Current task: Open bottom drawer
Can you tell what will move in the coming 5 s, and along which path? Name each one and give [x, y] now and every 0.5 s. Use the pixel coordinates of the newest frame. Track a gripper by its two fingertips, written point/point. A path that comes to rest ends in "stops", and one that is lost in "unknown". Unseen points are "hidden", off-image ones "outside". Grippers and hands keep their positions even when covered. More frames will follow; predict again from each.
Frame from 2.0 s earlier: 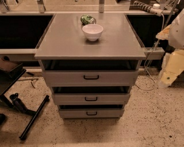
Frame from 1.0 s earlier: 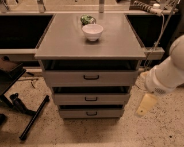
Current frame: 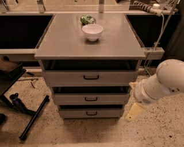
robot gripper with yellow fingers: [129, 84]/[126, 121] [124, 91]/[122, 126] [116, 102]/[112, 132] [111, 109]/[105, 138] [110, 112]/[103, 142] [108, 114]/[99, 141] [108, 115]/[97, 138] [108, 114]/[95, 134] [107, 111]/[94, 131] [105, 108]/[92, 128] [104, 105]/[92, 125]

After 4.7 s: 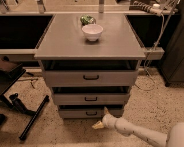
robot gripper with yellow fingers: [105, 107]/[92, 127] [104, 105]/[91, 125] [103, 105]/[91, 124] [102, 105]/[90, 124] [101, 105]/[90, 124] [101, 106]/[90, 125] [103, 107]/[93, 127] [103, 107]/[92, 127] [102, 107]/[91, 127] [100, 107]/[90, 128] [100, 107]/[90, 128]

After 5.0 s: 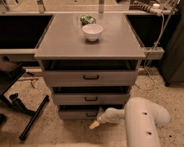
grey drawer with black handle: [91, 113] [92, 114] [92, 114] [91, 112] [91, 112] [91, 112] [92, 114] [92, 115] [92, 116] [92, 120] [92, 125]
robot gripper with yellow fingers: [100, 107]/[90, 128] [101, 109]/[91, 130] [101, 109]/[91, 129] [98, 106]/[88, 127] [96, 105]/[86, 126] [96, 106]/[86, 127] [96, 109]/[87, 130] [96, 109]/[87, 130] [97, 111]/[87, 133] [99, 118]/[88, 140] [101, 125]/[89, 146]

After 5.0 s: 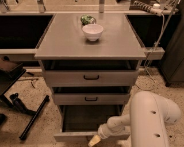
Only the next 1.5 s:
grey drawer with black handle: [92, 125] [92, 125] [92, 127] [92, 129]
robot gripper with yellow fingers: [101, 125]/[89, 146] [102, 129]/[89, 146] [103, 132]/[90, 146] [103, 134]/[91, 146]

